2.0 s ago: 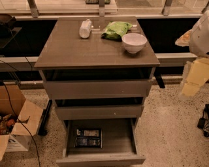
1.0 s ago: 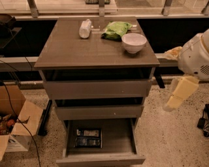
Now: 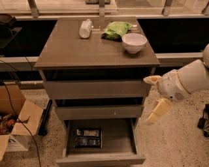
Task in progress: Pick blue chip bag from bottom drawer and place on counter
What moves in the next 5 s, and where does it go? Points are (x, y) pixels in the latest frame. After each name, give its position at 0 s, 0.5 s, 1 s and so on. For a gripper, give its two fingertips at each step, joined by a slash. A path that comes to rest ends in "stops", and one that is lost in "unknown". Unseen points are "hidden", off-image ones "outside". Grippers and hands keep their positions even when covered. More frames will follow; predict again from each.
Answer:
robot gripper with yellow fingers: (144, 80)/(147, 123) (135, 86)/(136, 128) (125, 97)/(123, 136) (117, 107)/(113, 142) (112, 115)/(107, 145) (110, 119)/(105, 149) (107, 120)/(102, 149) (101, 124)/(94, 152) (96, 128)/(88, 153) (94, 130)/(85, 153) (92, 132)/(83, 152)

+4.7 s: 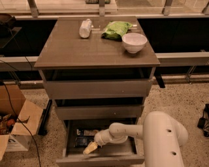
blue chip bag: (88, 138) (88, 138) (89, 137) (87, 142) (85, 145) (83, 147) (82, 149) (82, 149) (82, 149) (81, 148) (80, 148)
robot gripper with yellow fingers: (93, 131)/(84, 153) (92, 132)/(82, 152) (91, 131)/(81, 150) (84, 136)/(84, 144) (85, 136)/(84, 145) (89, 134)/(83, 148) (93, 132)/(82, 152) (90, 133)/(81, 154) (89, 134)/(81, 155) (87, 136)/(80, 154) (84, 139)/(80, 151)

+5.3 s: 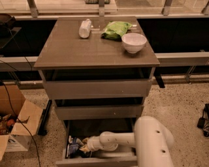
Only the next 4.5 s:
blue chip bag: (79, 147) (82, 143) (88, 138) (92, 128) (93, 113) (88, 89) (87, 87) (84, 74) (79, 53) (75, 39)
robot gripper with yellow fingers: (82, 142)/(80, 149) (86, 138)/(84, 145) (91, 134)/(90, 141) (97, 123)/(96, 131) (100, 108)/(98, 116) (95, 83)/(93, 94) (94, 81)/(92, 92) (89, 65)/(88, 78) (82, 42)/(83, 56) (78, 27)/(80, 41)

